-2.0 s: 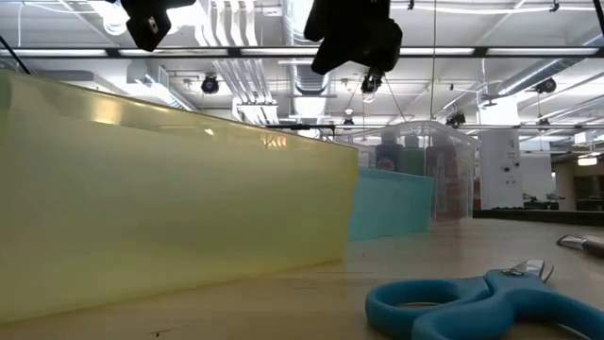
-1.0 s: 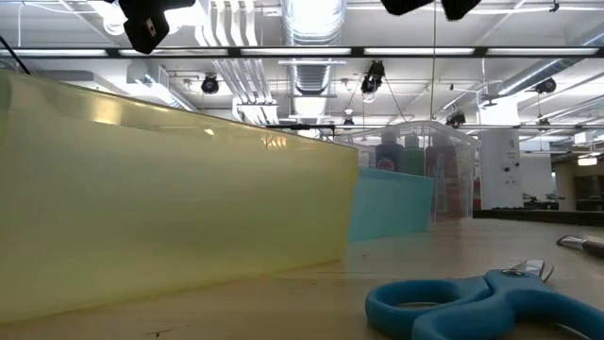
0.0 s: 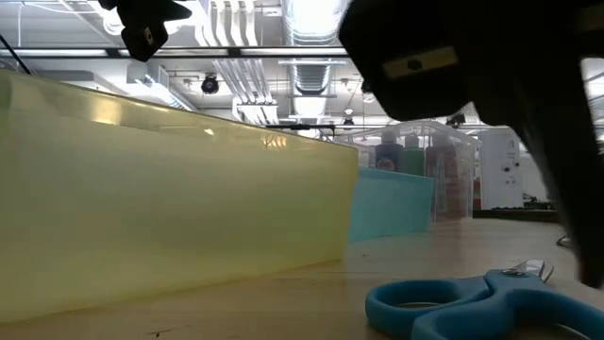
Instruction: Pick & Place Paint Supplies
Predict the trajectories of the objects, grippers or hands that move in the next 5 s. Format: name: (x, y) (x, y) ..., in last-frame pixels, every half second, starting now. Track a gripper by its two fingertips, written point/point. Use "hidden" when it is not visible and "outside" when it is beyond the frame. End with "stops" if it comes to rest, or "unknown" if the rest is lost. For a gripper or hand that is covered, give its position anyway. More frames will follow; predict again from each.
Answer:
blue-handled scissors: (495, 302) (475, 301) (494, 303) (525, 305) (561, 290) (518, 215) (381, 61) (252, 31) (177, 62) hidden hidden
robot's left gripper: (192, 2)/outside (192, 2)/outside (192, 2)/outside (192, 2)/outside (192, 2)/outside (192, 2)/outside (192, 2)/outside (191, 3)/outside (187, 11)/outside (184, 17)/(181, 0) (97, 69)/(86, 53)
robot's right gripper: outside outside outside/(514, 247) outside outside outside outside outside (138, 65)/(138, 65) (140, 64)/(154, 88) (204, 35)/(213, 66)

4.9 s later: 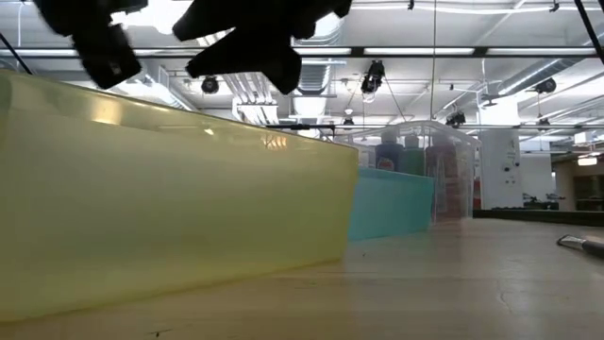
wide-bristled paintbrush: hidden hidden hidden hidden hidden hidden hidden (220, 115) (308, 100) (318, 150) hidden
robot's left gripper: (129, 50)/(120, 33) (142, 117)/(133, 114) (150, 152)/(137, 153) (148, 187)/(135, 189) (149, 215)/(136, 215) (137, 220)/(133, 220) (124, 194)/(120, 194) (189, 117)/(187, 116) (291, 103)/(293, 99) (289, 161)/(292, 157) (288, 164)/(292, 159)
robot's right gripper: (185, 35)/(196, 66) (270, 64)/(278, 83) (331, 59)/(340, 73) (363, 14)/(369, 35) (368, 0)/(374, 24) stops

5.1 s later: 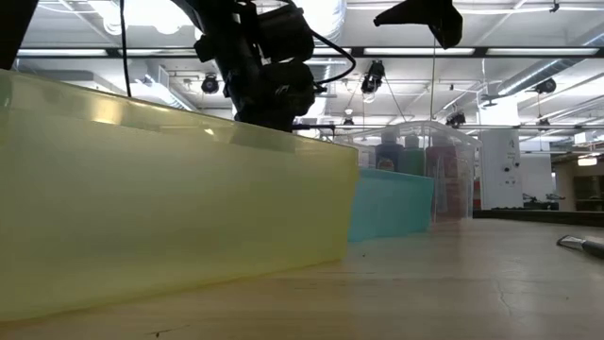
slim paintbrush: hidden hidden hidden hidden hidden hidden hidden hidden hidden (292, 101) (302, 94)
robot's left gripper: (287, 165)/(293, 158) (273, 134)/(281, 127) (231, 168)/(237, 166) (216, 195)/(225, 192) (220, 211)/(231, 209) (217, 221)/(224, 221) (225, 206)/(228, 206) (258, 133)/(261, 132) (274, 105)/(276, 103) (277, 90)/(279, 87) (303, 107)/(306, 103)
robot's right gripper: outside/(375, 21) outside/(376, 21) outside/(376, 22) outside/(376, 22) (370, 2)/(376, 24) (371, 3)/(376, 25) (370, 2)/(376, 24) (373, 12)/(378, 32) (378, 8)/(380, 29) outside/(392, 7) outside

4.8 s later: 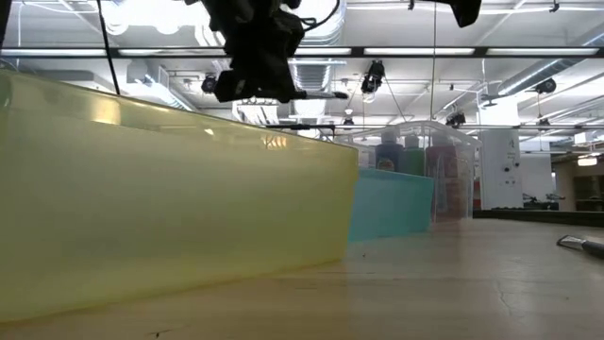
robot's left gripper: (287, 85)/(290, 81) (304, 147)/(311, 140) (307, 152)/(315, 146) (317, 147)/(332, 134) (316, 114)/(333, 97) (225, 142)/(241, 139) (212, 180)/(221, 180) (208, 202)/(217, 201) (212, 214)/(221, 213) (230, 197)/(240, 195) (223, 204)/(233, 202)
robot's right gripper: outside outside outside outside outside outside/(401, 4) outside/(400, 11) outside/(400, 16) stops

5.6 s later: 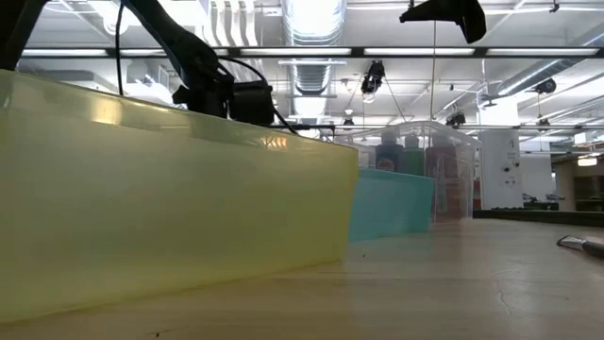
robot's left gripper: (220, 223)/(228, 223) (219, 224)/(220, 224) (230, 201)/(230, 201) (247, 164)/(247, 164) (267, 140)/(267, 140) (281, 156)/(281, 156) (281, 161)/(287, 154) (277, 112)/(275, 98) (84, 53)/(43, 32) outside outside
robot's right gripper: outside/(400, 18) outside/(400, 17) outside/(400, 17) outside/(399, 17) (392, 1)/(399, 20) (392, 1)/(399, 20) (392, 1)/(399, 20) (392, 1)/(399, 20) (393, 3)/(399, 23) (394, 5)/(400, 26) (396, 13)/(403, 32)

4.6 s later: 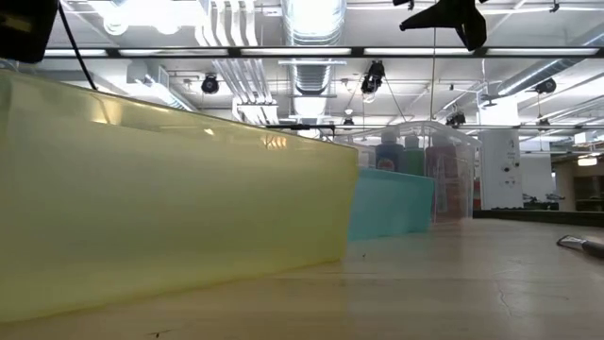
robot's right gripper: (394, 6)/(400, 26) (397, 13)/(403, 33) (397, 15)/(404, 34) stops

